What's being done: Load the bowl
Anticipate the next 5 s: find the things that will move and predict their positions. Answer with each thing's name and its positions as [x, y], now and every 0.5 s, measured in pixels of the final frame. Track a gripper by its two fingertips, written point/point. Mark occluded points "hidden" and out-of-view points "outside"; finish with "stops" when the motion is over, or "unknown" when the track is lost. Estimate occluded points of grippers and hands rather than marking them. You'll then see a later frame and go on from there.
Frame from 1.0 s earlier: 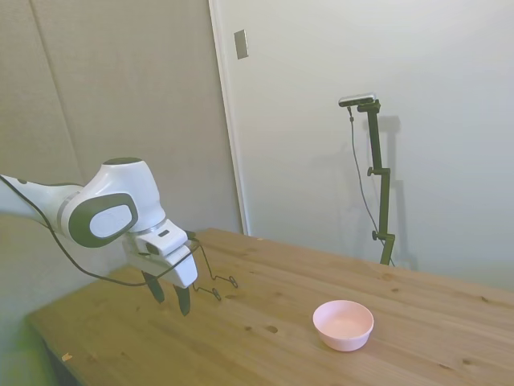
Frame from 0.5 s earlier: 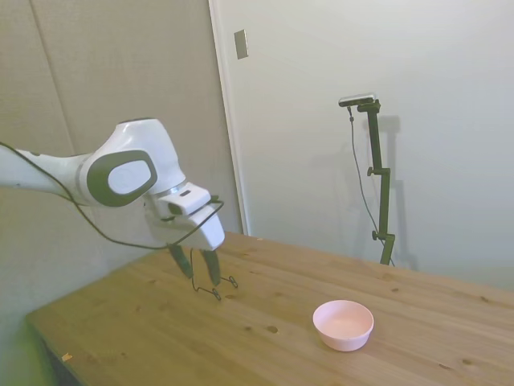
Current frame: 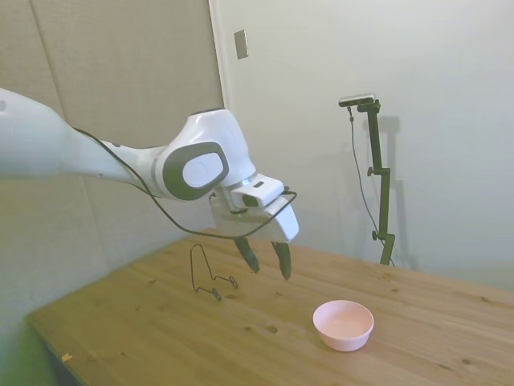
pink bowl: [343, 326] [343, 326] [343, 326] [343, 326] [346, 327] [351, 329] [333, 315] [286, 279] [244, 250] [221, 250] [214, 255]
gripper: [290, 274]/[262, 268] [334, 303]/[305, 293] [343, 320]/[315, 310] [348, 326]/[319, 315] [341, 325]/[324, 318] [334, 321]/[332, 319] [316, 283]/[316, 283] [257, 232]/[257, 232] [220, 238]/[220, 238] [207, 238]/[207, 238] [202, 241]/[202, 241]

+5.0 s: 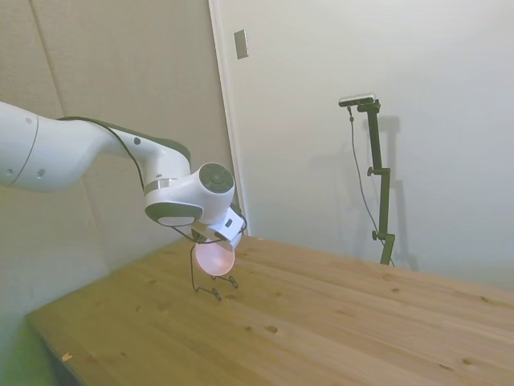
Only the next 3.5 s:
pink bowl: [214, 255] [210, 260] [214, 261] [213, 262] [213, 265] [213, 267] stops
gripper: [202, 241]/[202, 241] [199, 245]/[199, 245] [201, 247]/[201, 247] [200, 249]/[200, 249] [200, 252]/[200, 252] [202, 254]/[202, 254] [206, 255]/[201, 251] [223, 248]/[206, 236]

